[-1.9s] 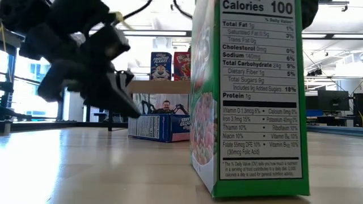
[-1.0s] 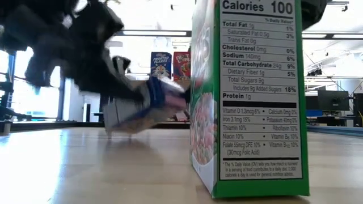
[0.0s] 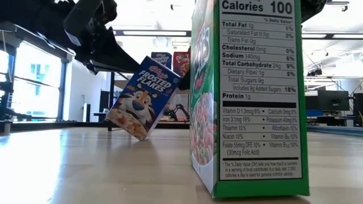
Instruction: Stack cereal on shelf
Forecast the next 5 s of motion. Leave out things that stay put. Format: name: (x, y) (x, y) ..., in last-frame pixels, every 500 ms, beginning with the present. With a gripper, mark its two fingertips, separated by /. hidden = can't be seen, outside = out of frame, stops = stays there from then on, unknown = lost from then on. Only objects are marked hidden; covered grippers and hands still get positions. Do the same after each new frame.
blue Frosted Flakes cereal box: (144, 98) (147, 102) (147, 103) (147, 103) (147, 103) (147, 103) (147, 85) (150, 59) (155, 57) (160, 62) (160, 63)
robot's left gripper: (140, 75)/(140, 75) (126, 93)/(126, 93) (120, 61)/(120, 61) (134, 34)/(129, 27) (151, 68)/(145, 60) (149, 85)/(141, 81) (145, 72)/(139, 69) (152, 41)/(150, 39) (152, 47)/(151, 46) (159, 49)/(158, 49) (162, 46)/(162, 47)
robot's right gripper: (175, 97)/(175, 97) (169, 89)/(169, 89) (172, 86)/(172, 86) (203, 72)/(203, 72) (214, 64)/(214, 64) (219, 64)/(219, 64) (221, 62)/(221, 62) (222, 61)/(222, 61) (222, 62)/(222, 62) stops

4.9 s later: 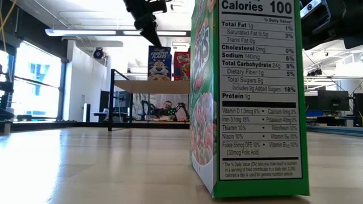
green Apple Jacks cereal box: (248, 89) (248, 89) (248, 89) (248, 89) (248, 89) (248, 89) (248, 89) (248, 89) (248, 89) (248, 90) (226, 76)
robot's left gripper: (161, 47)/(160, 48) (162, 29)/(163, 29) (149, 41)/(149, 41) (149, 63)/(149, 63) (154, 66)/(154, 66) (151, 50)/(151, 50) (138, 37)/(138, 37) (138, 37)/(138, 37) (137, 44)/(137, 44) (136, 50)/(136, 50) (134, 53)/(134, 53)
robot's right gripper: (222, 64)/(222, 64) (223, 66)/(223, 66) (220, 66)/(220, 66) (212, 68)/(212, 68) (213, 68)/(213, 68) (205, 65)/(205, 68) (200, 25)/(206, 43) outside/(232, 24) (184, 22)/(256, 57) (196, 69)/(265, 92) (200, 68)/(230, 83)

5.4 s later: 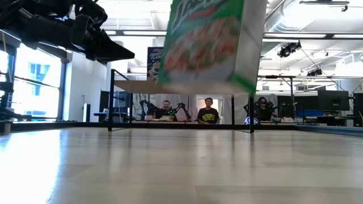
green Apple Jacks cereal box: (213, 29) (225, 14) (220, 37) (218, 57) (215, 62) stops
robot's left gripper: (134, 54)/(134, 54) (135, 56)/(135, 56) (138, 52)/(138, 52) (140, 45)/(140, 45) (140, 45)/(140, 45) (140, 45)/(140, 45) (140, 45)/(140, 45) stops
robot's right gripper: (202, 21)/(221, 38) (223, 9)/(226, 18) (214, 39)/(213, 42) (217, 60)/(216, 62) (214, 64)/(214, 66) (212, 64)/(212, 64) (212, 63)/(212, 63) (209, 41)/(210, 41) (218, 31)/(218, 31) (213, 46)/(213, 46) (224, 56)/(224, 56)

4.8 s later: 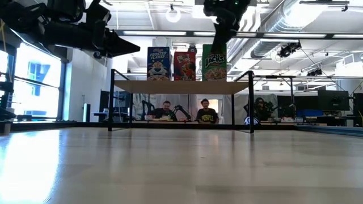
red Froot Loops cereal box: hidden hidden hidden hidden hidden hidden (248, 35) (188, 56) (184, 69) (178, 87) (172, 105)
robot's right gripper: (210, 62)/(210, 62) (270, 48)/(270, 48) outside outside outside outside (236, 38)/(237, 43) (195, 65)/(193, 65) (191, 61)/(190, 61) (183, 94)/(183, 95) (176, 94)/(178, 94)

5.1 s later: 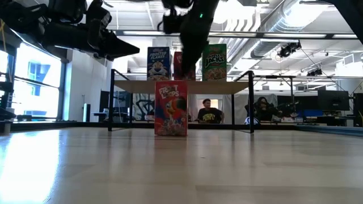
red Froot Loops cereal box: (171, 108) (171, 108) (171, 108) (171, 108) (171, 108) (171, 108) (170, 108) (175, 86) (184, 51) (184, 58) (183, 60)
robot's left gripper: (139, 50)/(139, 50) (146, 47)/(146, 47) (165, 66)/(161, 62) (174, 84)/(170, 82) (174, 86)/(172, 86) (173, 83)/(170, 83) (170, 86)/(167, 87) (172, 69)/(171, 69) (179, 37)/(178, 37) (179, 44)/(179, 44) (182, 43)/(182, 43)
robot's right gripper: (180, 86)/(181, 87) (191, 72)/(191, 72) (211, 64)/(211, 65) (214, 65)/(214, 65) stops

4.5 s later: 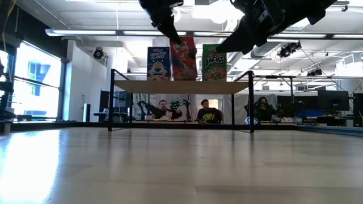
robot's left gripper: (179, 44)/(179, 44) (182, 43)/(182, 43) (175, 34)/(175, 33) (175, 55)/(175, 55) (176, 54)/(176, 54) (170, 58)/(170, 58) (182, 44)/(182, 44) (142, 32)/(142, 32) (110, 36)/(110, 36) (98, 49)/(98, 49) (99, 55)/(99, 55)
robot's right gripper: (214, 62)/(214, 62) (214, 62)/(214, 62) (213, 61)/(213, 61) (213, 61)/(213, 61) (213, 61)/(213, 61) (213, 61)/(213, 61) (214, 53)/(214, 53) (245, 43)/(245, 43) (269, 46)/(269, 46) (275, 55)/(275, 55) (272, 60)/(272, 60)

